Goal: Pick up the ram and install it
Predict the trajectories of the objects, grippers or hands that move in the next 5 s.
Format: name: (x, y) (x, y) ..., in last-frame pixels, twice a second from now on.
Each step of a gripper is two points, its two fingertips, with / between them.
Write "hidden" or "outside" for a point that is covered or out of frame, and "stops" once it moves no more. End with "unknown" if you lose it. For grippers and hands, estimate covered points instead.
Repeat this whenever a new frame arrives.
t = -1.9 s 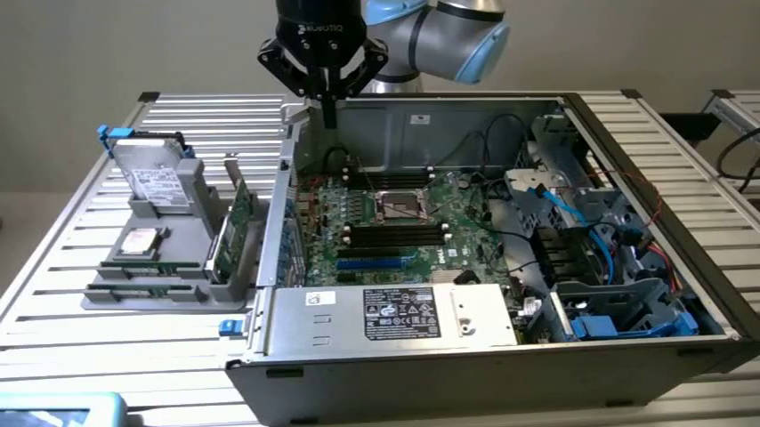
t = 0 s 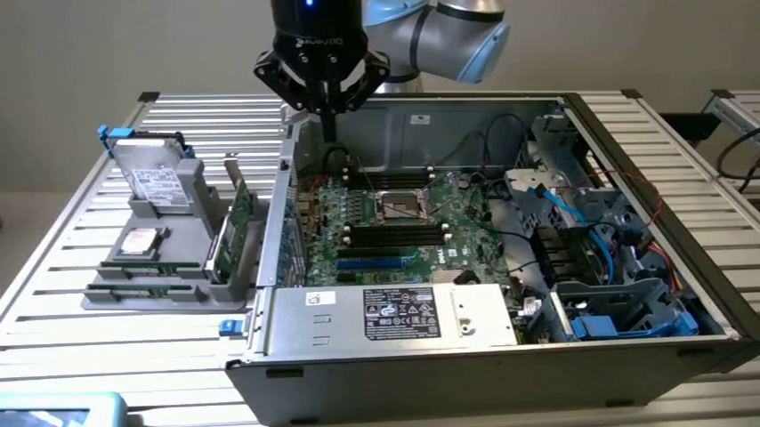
gripper: (330, 138)/(329, 138) (325, 141)/(324, 141) (312, 144)/(312, 144) (295, 145)/(295, 145) (274, 147)/(274, 147) (253, 150)/(253, 150) (238, 153)/(237, 153) (228, 158)/(228, 158) (221, 165)/(221, 165) (218, 173)/(218, 173) (209, 180)/(208, 180)

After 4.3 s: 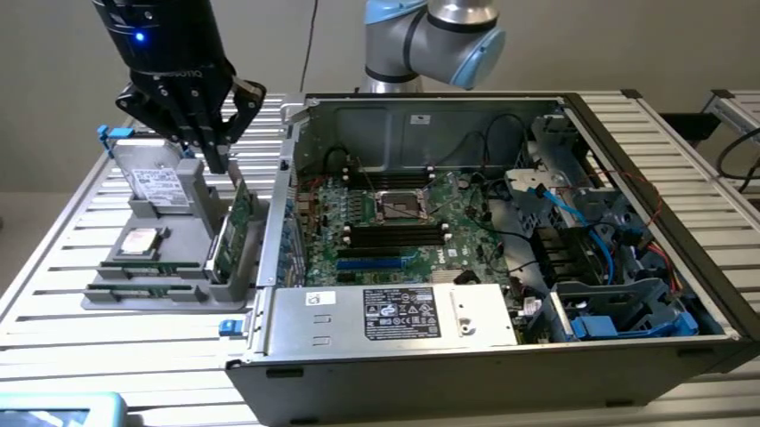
gripper: (220, 170)/(219, 170) (214, 177)/(213, 177) (201, 182)/(201, 182) (189, 186)/(188, 186) (168, 189)/(167, 189) (151, 192)/(150, 192) (142, 195)/(142, 195) (140, 199)/(140, 199) (143, 205)/(142, 205) (147, 208)/(146, 208) (149, 212)/(149, 212)

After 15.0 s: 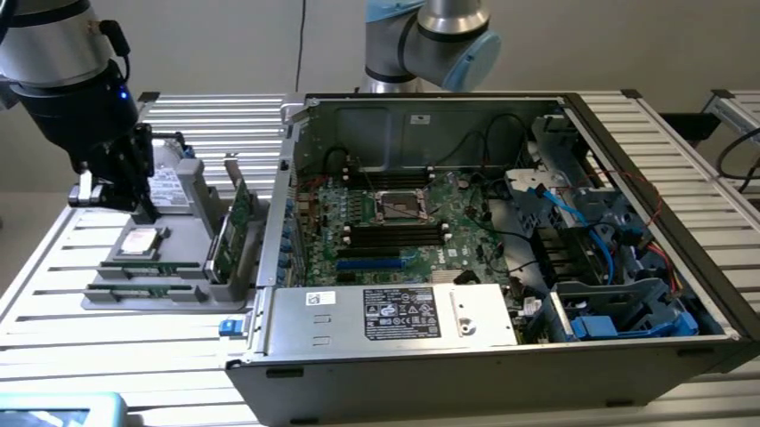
gripper: (147, 221)/(147, 222) (147, 221)/(147, 222) (146, 219)/(144, 224) (141, 216)/(134, 230) (134, 218)/(127, 232) (134, 222)/(126, 236) (135, 225)/(126, 243) (135, 232)/(126, 251) (135, 243)/(126, 262) (136, 253)/(127, 272) (139, 258)/(130, 277)

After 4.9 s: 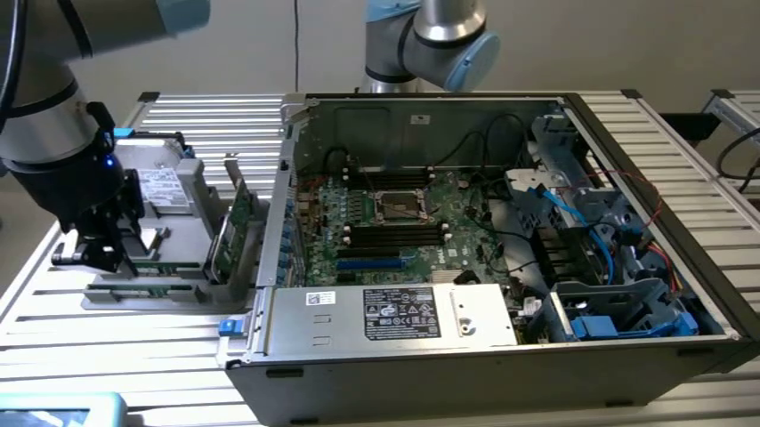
gripper: (139, 257)/(129, 276) (142, 261)/(133, 280) (145, 264)/(137, 283) (148, 268)/(140, 287) (150, 272)/(142, 291) (153, 275)/(145, 294) (155, 277)/(148, 296) stops

